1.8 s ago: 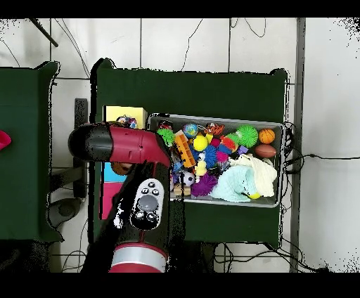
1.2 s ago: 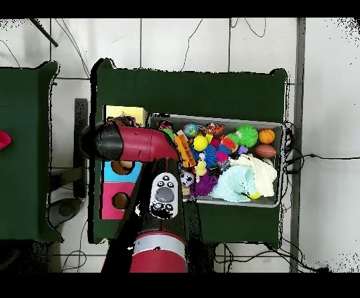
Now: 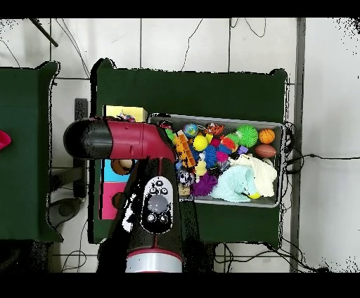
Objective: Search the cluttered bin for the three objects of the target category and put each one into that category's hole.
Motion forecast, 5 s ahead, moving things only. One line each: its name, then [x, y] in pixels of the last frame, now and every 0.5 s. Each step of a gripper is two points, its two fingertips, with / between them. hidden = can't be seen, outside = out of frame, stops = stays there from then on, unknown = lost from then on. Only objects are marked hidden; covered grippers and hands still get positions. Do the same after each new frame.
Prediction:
gripper: [120, 123]/[120, 123] [123, 117]/[123, 117] [139, 111]/[139, 111] [148, 114]/[148, 114] [149, 124]/[149, 124] [142, 132]/[142, 132] [134, 132]/[134, 132] [134, 121]/[134, 121] [133, 120]/[133, 120] [128, 130]/[128, 130] [126, 131]/[126, 131]

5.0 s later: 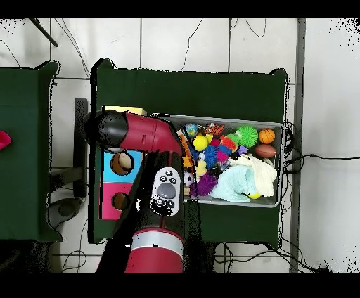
gripper: [126, 131]/[126, 131] [128, 128]/[128, 128] [132, 117]/[132, 117] [131, 117]/[131, 117] [125, 130]/[125, 130] [122, 136]/[122, 136] [128, 132]/[128, 132] [156, 127]/[156, 127] [179, 133]/[179, 133] [178, 138]/[178, 138] [169, 137]/[180, 142]

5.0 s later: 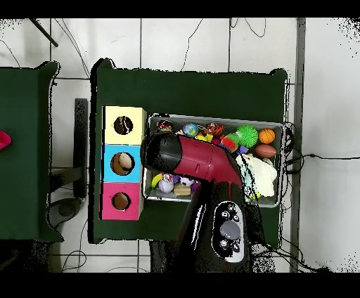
gripper: [169, 137]/[180, 141] [171, 145]/[182, 149] [173, 145]/[184, 149] [169, 145]/[180, 149] [166, 156]/[176, 160] [159, 168]/[170, 172] [159, 166]/[169, 170] [164, 155]/[175, 158] [161, 157]/[171, 160] [162, 164]/[171, 167] [167, 172]/[167, 172]

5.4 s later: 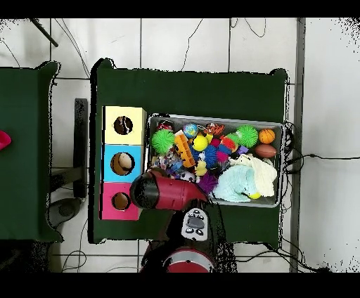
multicolored polka-dot cloth: [165, 170] [170, 162] [171, 157] [150, 157] [133, 152] [129, 144] [128, 140] [123, 135] [122, 123] [126, 111] [133, 111]
gripper: [165, 172]/[165, 172] [174, 166]/[174, 166] [173, 164]/[173, 164] [153, 165]/[153, 165] [135, 161]/[135, 161] [134, 150]/[134, 150] [134, 150]/[134, 150] [127, 149]/[127, 149] [126, 131]/[126, 131] [133, 116]/[133, 116] [138, 118]/[138, 118]

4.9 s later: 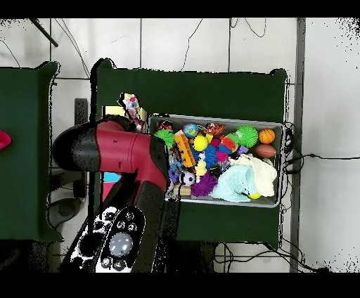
multicolored polka-dot cloth: [133, 110] [132, 114] [129, 116] [131, 118] [155, 126] [162, 129] stops
gripper: [138, 117]/[138, 117] [136, 121]/[136, 121] [133, 125]/[133, 125] [132, 126]/[136, 127] [129, 127]/[141, 130] [128, 131]/[140, 134] [136, 128]/[148, 132] [160, 123]/[171, 128] [157, 123]/[168, 128] [150, 127]/[161, 131] [150, 132]/[160, 136]

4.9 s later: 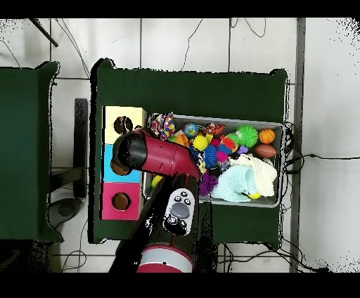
gripper: [149, 130]/[160, 135] [151, 137]/[161, 141] [152, 137]/[162, 141] [155, 137]/[160, 139] [157, 137]/[157, 137] [157, 137]/[157, 137] [153, 132]/[162, 136] [155, 131]/[165, 136] [155, 132]/[165, 137] [158, 134]/[168, 138] [159, 134]/[167, 137]

